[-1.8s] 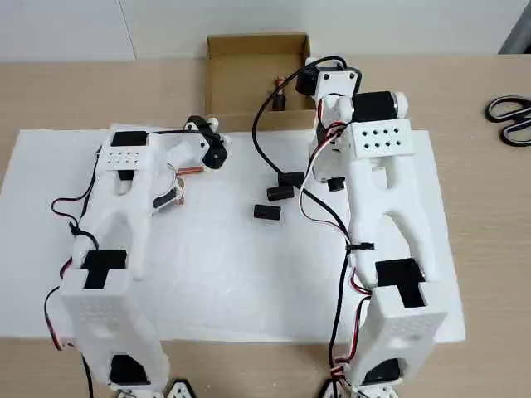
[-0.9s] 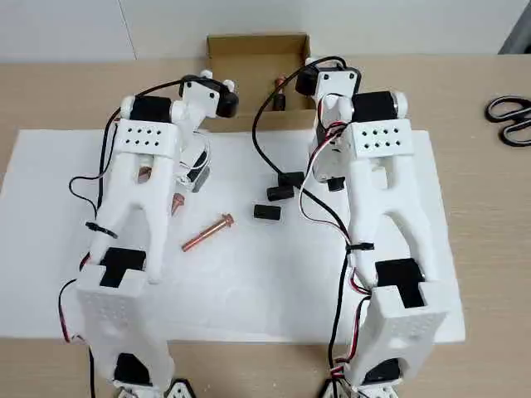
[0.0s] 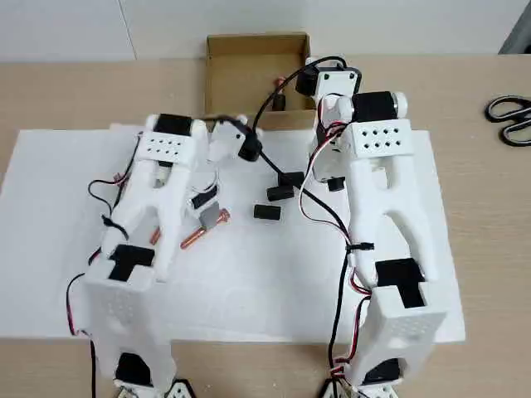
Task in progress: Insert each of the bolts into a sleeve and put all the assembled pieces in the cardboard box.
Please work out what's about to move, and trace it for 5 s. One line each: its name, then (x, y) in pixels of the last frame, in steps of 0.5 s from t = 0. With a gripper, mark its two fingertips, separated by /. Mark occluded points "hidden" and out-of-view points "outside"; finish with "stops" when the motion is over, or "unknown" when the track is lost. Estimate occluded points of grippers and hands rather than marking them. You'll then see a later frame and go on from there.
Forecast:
copper bolt: (206, 230) (206, 228) (205, 226) (207, 226) (212, 214) (212, 183) (183, 146) (169, 132) (177, 151) (220, 151) (253, 164)
black sleeve: (335, 183) (335, 183) (335, 183) (335, 183) (335, 183) (335, 183) hidden (381, 130) hidden hidden hidden
left gripper: (187, 211)/(207, 230) (199, 211)/(220, 229) (202, 212)/(222, 228) (208, 215)/(220, 227) (215, 204)/(224, 213) (214, 171)/(225, 178) (179, 134)/(195, 138) (159, 129)/(184, 131) (166, 147)/(192, 145) (211, 146)/(234, 145) (244, 159)/(267, 161)
right gripper: (324, 180)/(346, 178) (324, 180)/(346, 178) (324, 180)/(346, 178) (324, 180)/(346, 178) (324, 180)/(346, 178) (328, 174)/(350, 173) (348, 148)/(373, 145) (358, 162)/(389, 155) (324, 207)/(350, 198) (282, 217)/(303, 208) (269, 224)/(290, 215)

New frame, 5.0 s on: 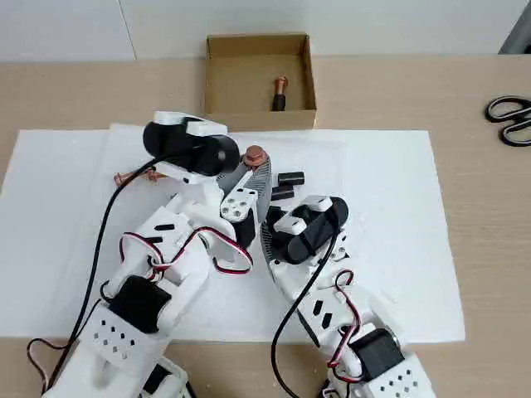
copper bolt: (253, 164) (258, 173) (263, 182) (267, 195) (271, 210) (275, 218) hidden hidden hidden hidden hidden
left gripper: (244, 159)/(267, 161) (248, 167)/(271, 170) (253, 176)/(275, 179) (258, 190)/(279, 195) (244, 198)/(276, 205) (203, 186)/(261, 195) (79, 206)/(137, 193) (58, 210)/(119, 190) (61, 216)/(124, 198) stops
right gripper: (269, 224)/(290, 215) (269, 225)/(291, 216) (270, 226)/(292, 217) (270, 226)/(292, 217) (270, 226)/(291, 217) (268, 226)/(290, 216) (286, 221)/(307, 211) (287, 135)/(307, 128) (270, 65)/(287, 60) (264, 84)/(281, 80) (264, 84)/(307, 76)

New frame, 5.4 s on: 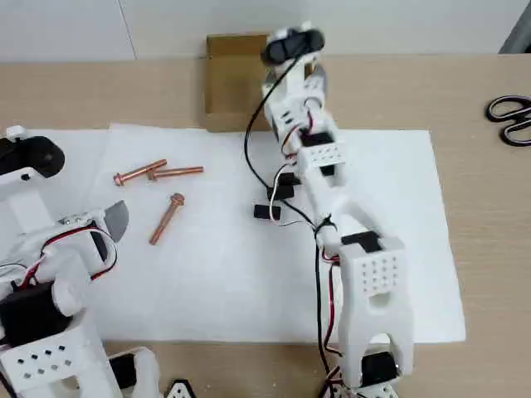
right gripper: (270, 73)/(319, 66) (287, 84)/(327, 82) (287, 139)/(324, 131) (285, 182)/(321, 169) (281, 178)/(317, 164) (276, 174)/(313, 159) (271, 180)/(305, 166) (264, 196)/(294, 182) (256, 216)/(284, 202) (257, 224)/(282, 209) (260, 224)/(280, 213)

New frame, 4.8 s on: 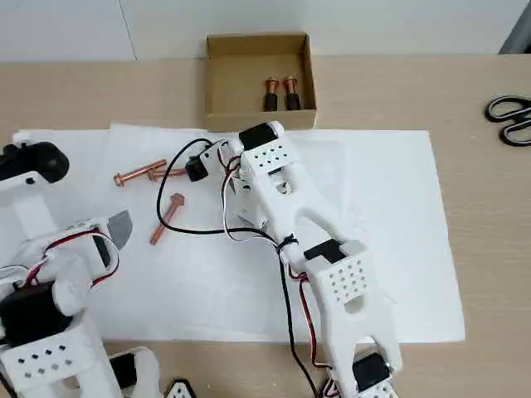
black sleeve: hidden (270, 221) (266, 208) (290, 232) (296, 245) (295, 244) (294, 243) (304, 246) (307, 245) (310, 245) (313, 244)
right gripper: (258, 225)/(280, 211) (262, 224)/(279, 215) (257, 211)/(274, 202) (281, 235)/(298, 226) (287, 249)/(304, 240) (286, 248)/(303, 239) (285, 247)/(302, 238) (295, 250)/(313, 241) (297, 248)/(316, 241) (300, 247)/(319, 240) (303, 245)/(322, 240)

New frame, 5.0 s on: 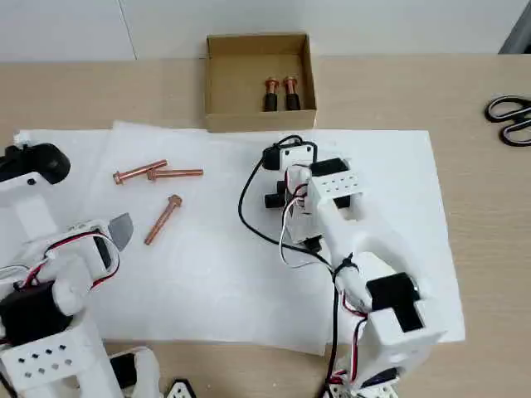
copper bolt: (163, 219) (163, 219) (163, 219) (163, 219) (163, 219) (163, 219) (165, 212) (158, 195) (143, 174) (138, 152) (138, 138)
black sleeve: (313, 244) (316, 232) (319, 220) (322, 208) (322, 208) (322, 208) (322, 206) (323, 194) (326, 178) (327, 158) (327, 147)
left gripper: (64, 228)/(129, 212) (91, 218)/(144, 211) (118, 208)/(158, 211) (144, 197)/(173, 210) (155, 206)/(180, 220) (161, 207)/(180, 220) (164, 200)/(176, 209) (157, 179)/(170, 185) (140, 149)/(156, 153) (130, 142)/(152, 141) (126, 137)/(152, 135)
right gripper: (303, 245)/(322, 240) (306, 233)/(325, 227) (309, 221)/(328, 215) (312, 208)/(331, 203) (312, 208)/(331, 203) (312, 208)/(331, 203) (312, 206)/(331, 201) (312, 193)/(332, 189) (315, 177)/(337, 173) (313, 162)/(340, 156) (318, 171)/(348, 162)

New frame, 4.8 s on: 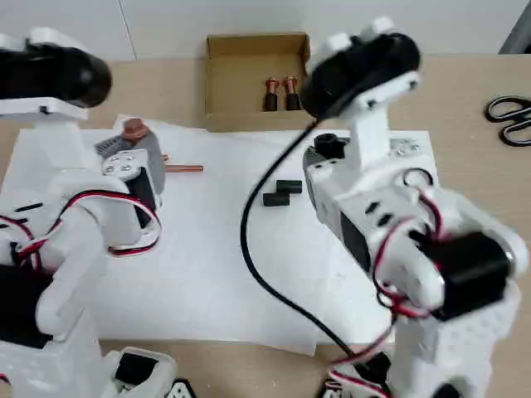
copper bolt: (135, 138) (141, 138) (155, 139) (222, 143) (256, 153) (260, 162) (263, 167) (265, 178) (267, 189) (270, 201) (276, 208)
black sleeve: (327, 147) hidden hidden (293, 201) (277, 217) (277, 217) (277, 217) hidden hidden hidden hidden
left gripper: (124, 138)/(149, 134) (129, 137)/(155, 135) (144, 137)/(169, 135) (212, 137)/(236, 137) (246, 148)/(270, 149) (251, 155)/(273, 157) (254, 161)/(276, 163) (255, 172)/(278, 176) (257, 184)/(279, 190) (258, 196)/(280, 203) (196, 173)/(237, 176)
right gripper: (312, 153)/(343, 145) (327, 199)/(356, 188) (283, 196)/(304, 187) (282, 204)/(304, 197) (266, 222)/(288, 213) stops

